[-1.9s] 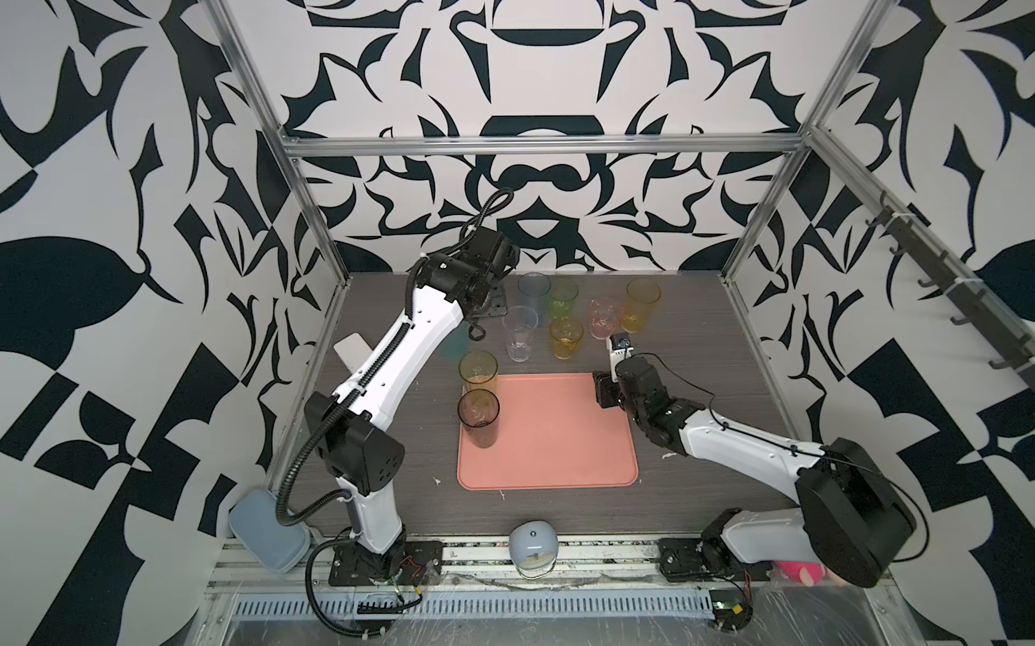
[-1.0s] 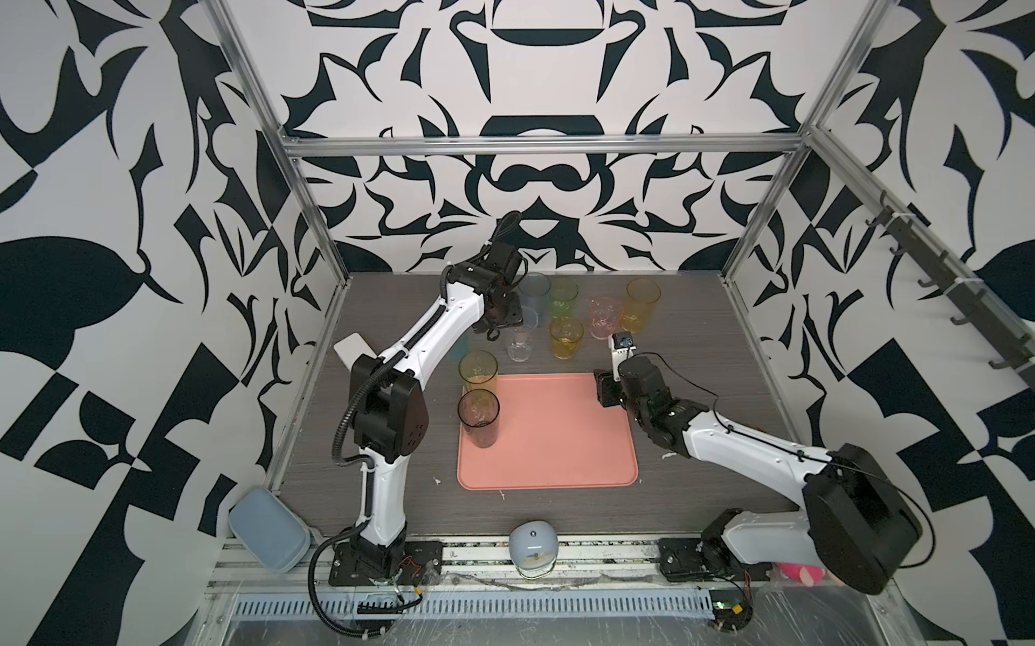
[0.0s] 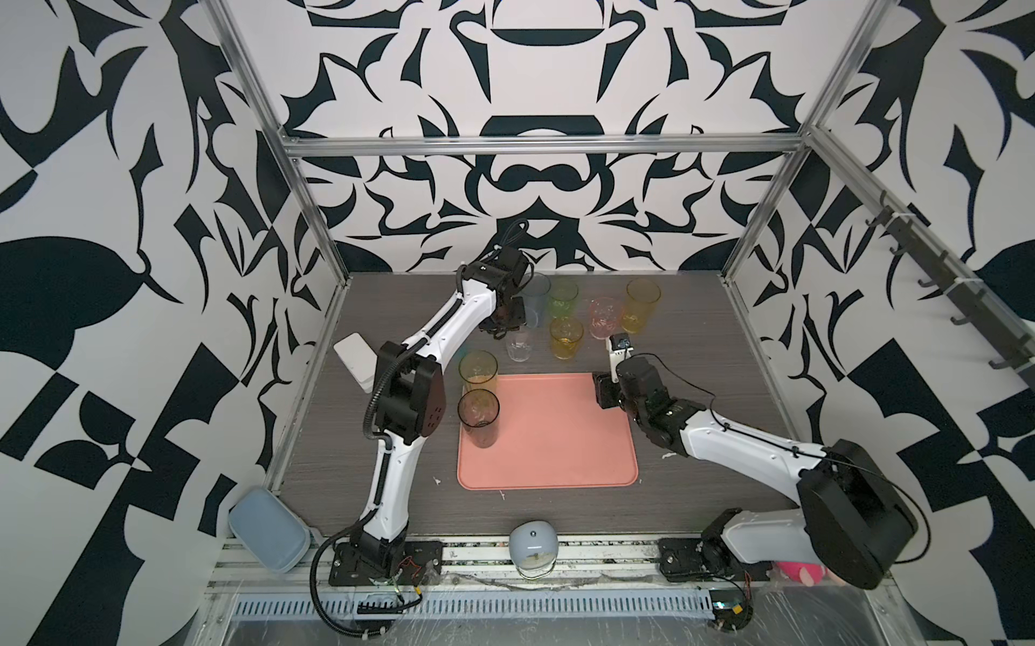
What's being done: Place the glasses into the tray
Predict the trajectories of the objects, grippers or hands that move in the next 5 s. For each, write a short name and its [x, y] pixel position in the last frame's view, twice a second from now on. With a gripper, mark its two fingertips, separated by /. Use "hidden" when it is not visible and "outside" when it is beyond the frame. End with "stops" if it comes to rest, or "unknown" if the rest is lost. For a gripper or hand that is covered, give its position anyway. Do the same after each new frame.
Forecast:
clear glass: [519, 334] [524, 333] [522, 329] [511, 303] [483, 287] [435, 313] [415, 385] [424, 424] [439, 445] [463, 447] [474, 451]
robot's left gripper: [501, 327]/[511, 326] [505, 328]/[507, 328] [504, 325]/[506, 325] [494, 299]/[497, 299] [461, 286]/[465, 285] [408, 318]/[412, 317] [388, 391]/[392, 390] [393, 439]/[398, 438] [415, 450]/[419, 449] [440, 449]/[444, 448] [452, 451]/[456, 450]
robot's right gripper: [593, 374]/[615, 370] [593, 375]/[615, 370] [593, 375]/[615, 371] [594, 375]/[615, 371] [594, 374]/[616, 370] [594, 374]/[616, 370] [588, 377]/[609, 372] [574, 382]/[593, 374] stops

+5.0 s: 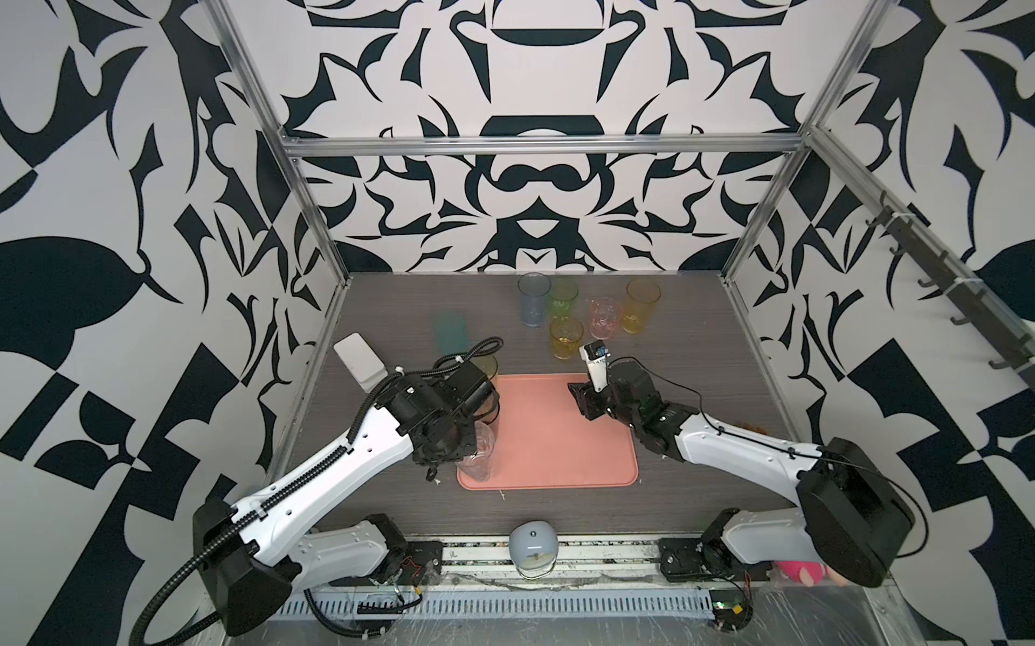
robot's left gripper: [452, 451]/[456, 450] [455, 455]/[459, 454] [457, 456]/[461, 456] [454, 456]/[465, 454] [454, 444]/[470, 443] [441, 404]/[468, 401] [420, 383]/[452, 379] [415, 375]/[451, 374] [411, 365]/[452, 367] stops
robot's right gripper: [568, 386]/[587, 377] [568, 386]/[586, 377] [569, 385]/[588, 376] [570, 385]/[588, 376] [570, 385]/[589, 376] [573, 381]/[591, 372] [566, 350]/[587, 346] [560, 318]/[583, 315] [542, 297]/[568, 293] [535, 277]/[561, 274] [540, 273]/[564, 273]

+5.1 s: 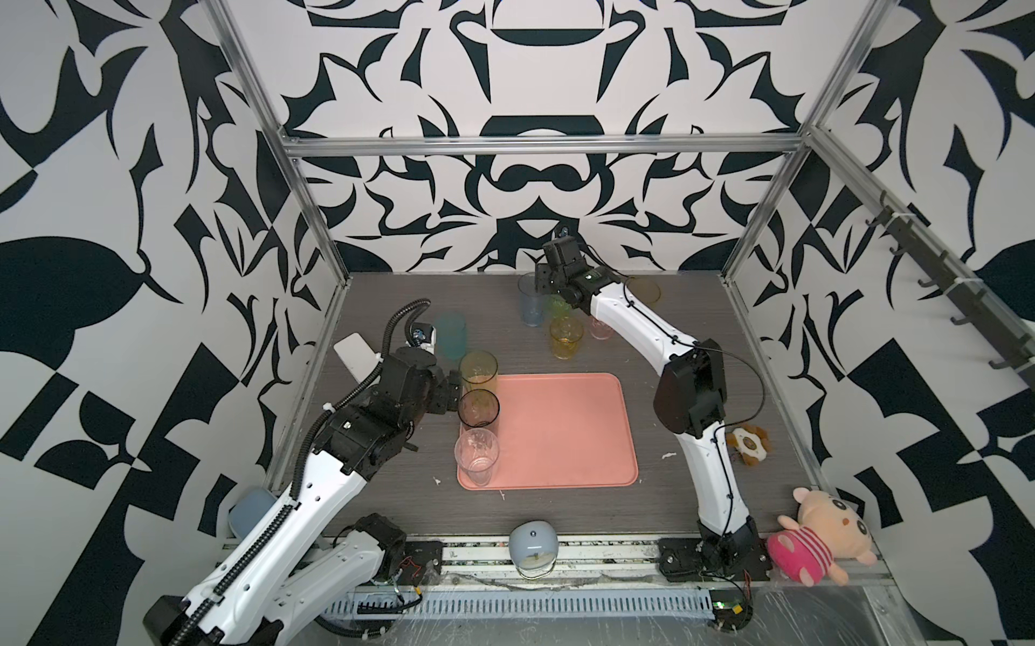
blue transparent glass: [534, 299] [534, 299] [534, 299] [534, 299] [533, 299] [530, 298] [526, 295] [526, 288] [528, 291] [529, 327] [533, 353]
robot's left gripper: [410, 367]/[455, 373] [408, 368]/[454, 374] [405, 368]/[450, 373] [405, 367]/[450, 373] [405, 368]/[450, 373] [404, 367]/[450, 372] [404, 367]/[450, 372] [402, 367]/[451, 372] [390, 365]/[441, 368] [376, 365]/[429, 365] [377, 365]/[430, 365]
robot's right gripper: [539, 274]/[562, 273] [540, 277]/[558, 277] [541, 273]/[555, 274] [537, 280]/[550, 281] [538, 282]/[546, 283] [540, 283]/[544, 284] [542, 288]/[542, 288] [544, 284]/[544, 284] [551, 281]/[551, 281] [550, 314]/[550, 314] [557, 350]/[557, 350]

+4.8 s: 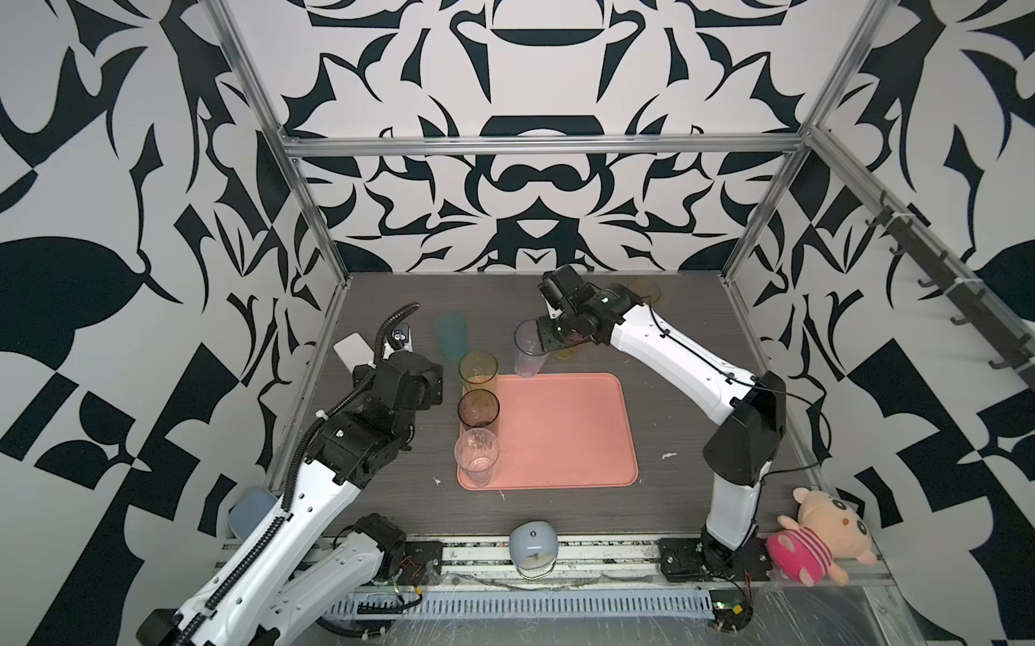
blue transparent glass: [530, 347] [537, 359] [541, 368] stops
robot's right gripper: [551, 336]/[551, 336] [560, 354]/[560, 354] [560, 358]/[560, 358] [563, 361]/[563, 361] [555, 366]/[568, 363] [548, 356]/[564, 353] [552, 318]/[569, 315] [520, 289]/[535, 286] [477, 310]/[492, 307] [453, 325]/[480, 320] [448, 325]/[472, 323]

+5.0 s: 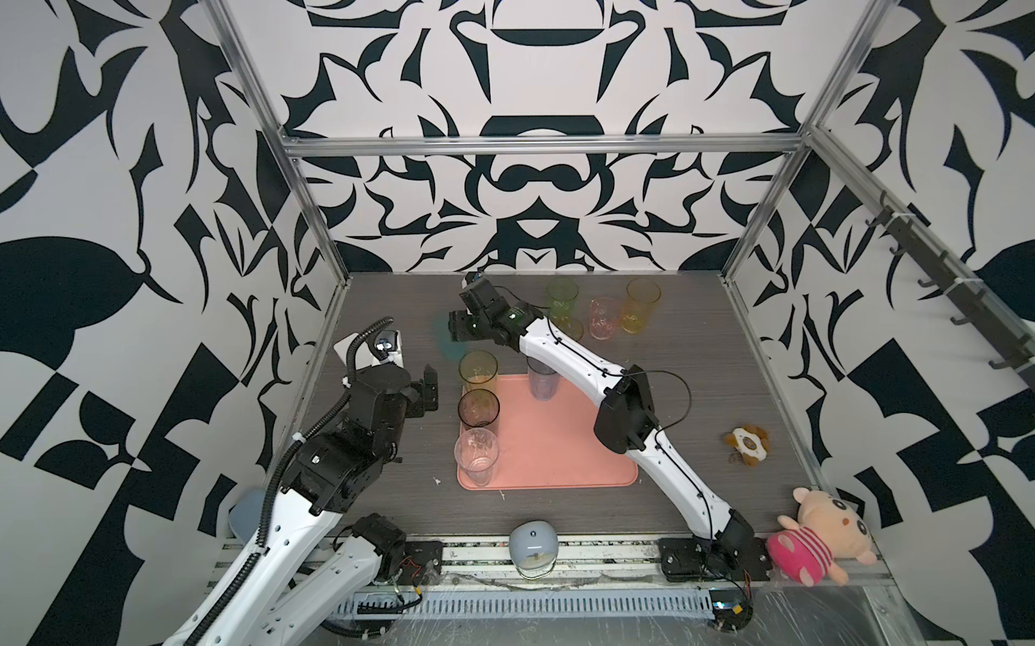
teal frosted glass: [451, 336] [451, 336] [451, 336] [453, 337] [451, 331] [454, 314] [471, 302] [508, 299] [556, 314] [582, 343] [586, 382]
robot's right gripper: [448, 326]/[472, 323] [449, 324]/[470, 323] [460, 323]/[468, 323] [463, 323]/[467, 323] [467, 323]/[467, 323] [469, 311]/[469, 311] [487, 295]/[487, 295] [529, 291]/[529, 291] [580, 305]/[580, 305] [611, 333]/[611, 333] [609, 375]/[609, 375]

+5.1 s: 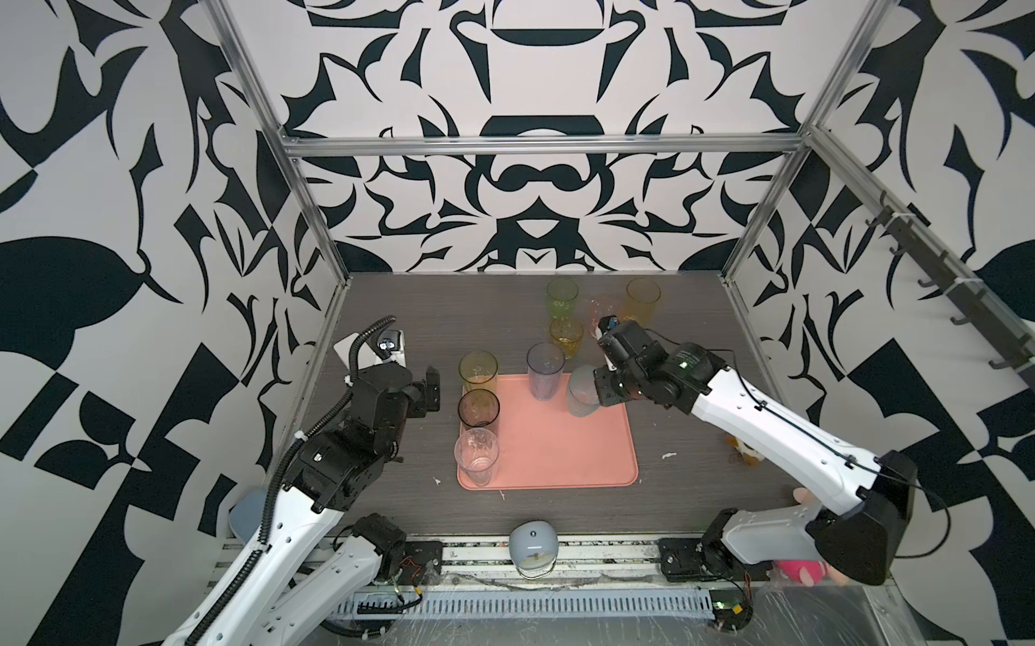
teal frosted glass: [584, 389] [564, 405] [553, 413] [547, 418] stops
robot's left gripper: [378, 367]/[431, 368] [379, 367]/[432, 368] [380, 367]/[433, 369] [381, 367]/[433, 369] [381, 367]/[434, 369] [381, 367]/[434, 369] [383, 368]/[435, 369] [389, 361]/[441, 361] [390, 353]/[442, 349] [393, 355]/[444, 351] [400, 354]/[451, 350]
robot's right gripper: [607, 381]/[607, 381] [586, 396]/[586, 396] [573, 404]/[573, 404] [566, 409]/[566, 409] [563, 408]/[566, 407] [560, 406]/[567, 404] [564, 388]/[574, 385] [576, 366]/[590, 362] [612, 323]/[630, 319] [654, 296]/[680, 297] [660, 285]/[688, 288]

